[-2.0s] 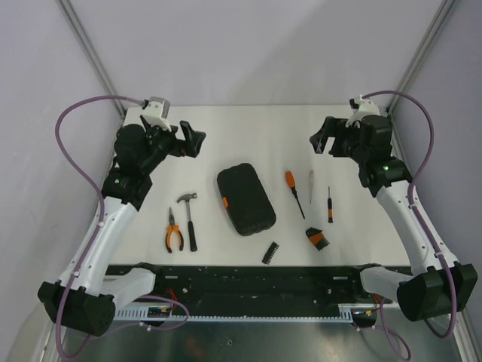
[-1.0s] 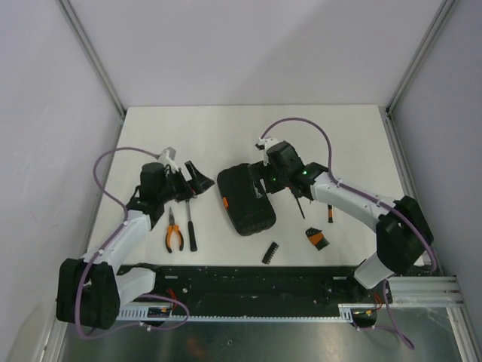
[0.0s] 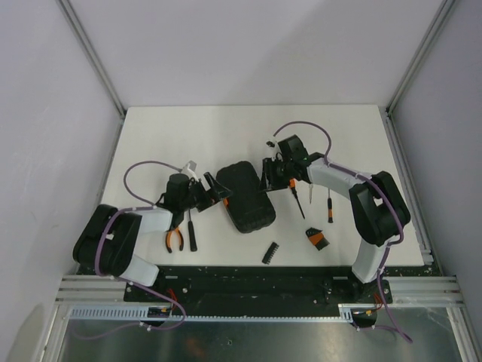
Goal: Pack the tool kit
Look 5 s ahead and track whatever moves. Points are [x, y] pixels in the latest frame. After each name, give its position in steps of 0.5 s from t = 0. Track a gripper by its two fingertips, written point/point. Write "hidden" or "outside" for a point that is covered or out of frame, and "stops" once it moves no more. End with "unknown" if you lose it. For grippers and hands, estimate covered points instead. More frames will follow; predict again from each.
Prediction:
black tool case with orange latch: [246, 197] [248, 195] [253, 191] [259, 188] [263, 187] [262, 184] stops
robot's left gripper: [218, 200]/[231, 192] [226, 195]/[234, 191] [234, 184]/[240, 182] [252, 176]/[258, 176] [257, 169]/[264, 168] [258, 166]/[265, 166] [252, 162]/[263, 163] [229, 149]/[249, 148] [230, 159]/[246, 154] [234, 163]/[247, 158] [235, 163]/[248, 157]
robot's right gripper: [260, 190]/[266, 189] [261, 189]/[267, 189] [267, 183]/[273, 183] [271, 187]/[277, 187] [275, 185]/[282, 186] [286, 161]/[299, 162] [275, 167]/[292, 165] [263, 175]/[282, 168] [251, 171]/[263, 164] stops

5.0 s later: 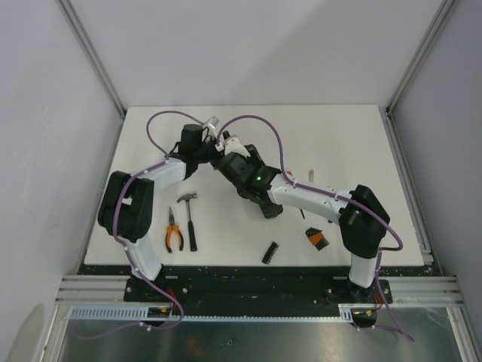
black tool case with orange latch: [263, 182] [265, 180] [266, 180] [271, 180] [285, 176] [288, 174] stops
robot's left gripper: [235, 163]/[248, 157] [236, 162]/[247, 157] [237, 161]/[246, 157] [233, 170]/[243, 166] [231, 174]/[244, 169] [246, 162]/[262, 159] [257, 173]/[274, 168] [260, 171]/[276, 166] [262, 170]/[274, 165] stops
robot's right gripper: [248, 173]/[261, 165] [254, 169]/[256, 168] [253, 169]/[256, 167] [263, 160]/[263, 160] [270, 150]/[270, 150] [295, 142]/[312, 147] [304, 150]/[309, 152] [300, 157]/[304, 158] [302, 159]/[306, 159] [305, 161]/[306, 161] [308, 161]/[308, 161]

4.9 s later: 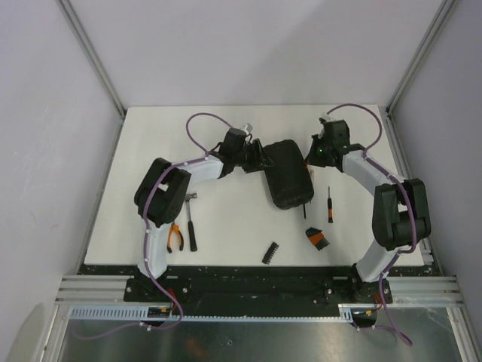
black tool case with orange latch: [288, 174] [288, 175] [288, 176] [287, 176] [285, 176] [286, 176] [285, 174] [276, 178] [272, 178] stops
robot's left gripper: [265, 169]/[273, 165] [266, 168]/[273, 165] [264, 169]/[274, 166] [265, 169]/[274, 166] [265, 169]/[273, 166] [265, 169]/[274, 165] [251, 166]/[269, 160] [241, 152]/[260, 147] [237, 154]/[256, 148] [242, 154]/[260, 149] [246, 160]/[262, 154]
robot's right gripper: [307, 161]/[307, 161] [313, 165]/[316, 166] [309, 155]/[322, 164] [295, 176]/[309, 185] [292, 189]/[303, 197] [292, 189]/[301, 197] [292, 181]/[306, 185] [280, 192]/[298, 188] [274, 193]/[292, 184] [271, 194]/[288, 184] [269, 195]/[285, 184]

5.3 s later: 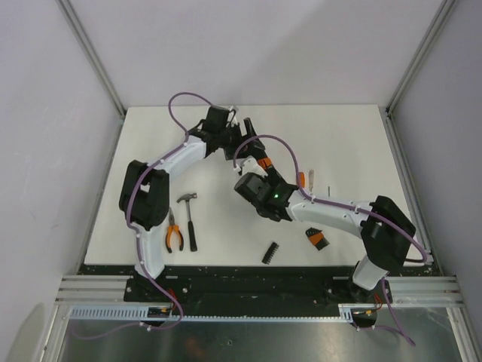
black tool case with orange latch: [269, 176] [267, 177] [265, 177] [264, 178] [261, 180] [259, 181] [256, 183] [247, 187] stops
robot's left gripper: [246, 156]/[264, 148] [248, 156]/[259, 151] [246, 157]/[259, 150] [246, 157]/[259, 151] [244, 159]/[256, 153] [244, 161]/[254, 155] [243, 162]/[252, 156] [232, 178]/[246, 171] [224, 179]/[240, 172] [203, 175]/[220, 168] [212, 197]/[218, 194]
robot's right gripper: [266, 195]/[282, 183] [264, 195]/[279, 183] [263, 176]/[287, 166] [261, 167]/[280, 165] [264, 169]/[282, 168] [267, 171]/[285, 173] [267, 180]/[284, 182] [260, 184]/[275, 187] [260, 184]/[275, 187] [260, 185]/[275, 187] [262, 177]/[277, 178]

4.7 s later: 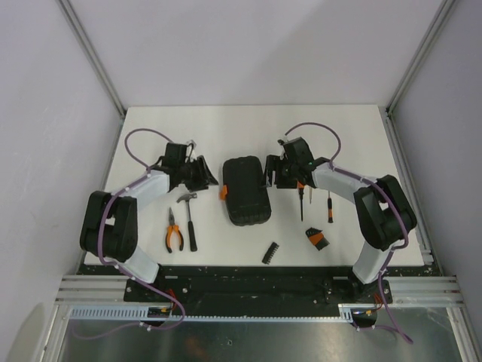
robot's left gripper: [209, 187]/[217, 183] [212, 198]/[218, 195] [217, 198]/[221, 196] [222, 192]/[226, 189] [223, 186]/[227, 184] [222, 190]/[232, 183] [229, 184]/[236, 179] [230, 185]/[236, 181] [232, 186]/[237, 182] [233, 185]/[235, 183] [228, 187]/[230, 185]

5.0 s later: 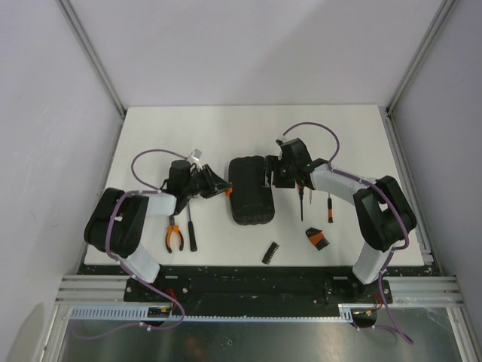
robot's left gripper: [227, 187]/[230, 185] [219, 191]/[224, 187] [212, 194]/[221, 187] [197, 190]/[213, 180] [208, 192]/[211, 189] [219, 196]/[219, 195] [221, 193]/[221, 193] stops
robot's right gripper: [261, 184]/[276, 185] [261, 183]/[275, 184] [261, 183]/[275, 184] [252, 166]/[274, 160] [236, 177]/[258, 166] [232, 188]/[253, 175] [230, 185]/[251, 173] [220, 183]/[241, 173] [229, 184]/[251, 175] [234, 185]/[250, 179] [238, 183]/[247, 179]

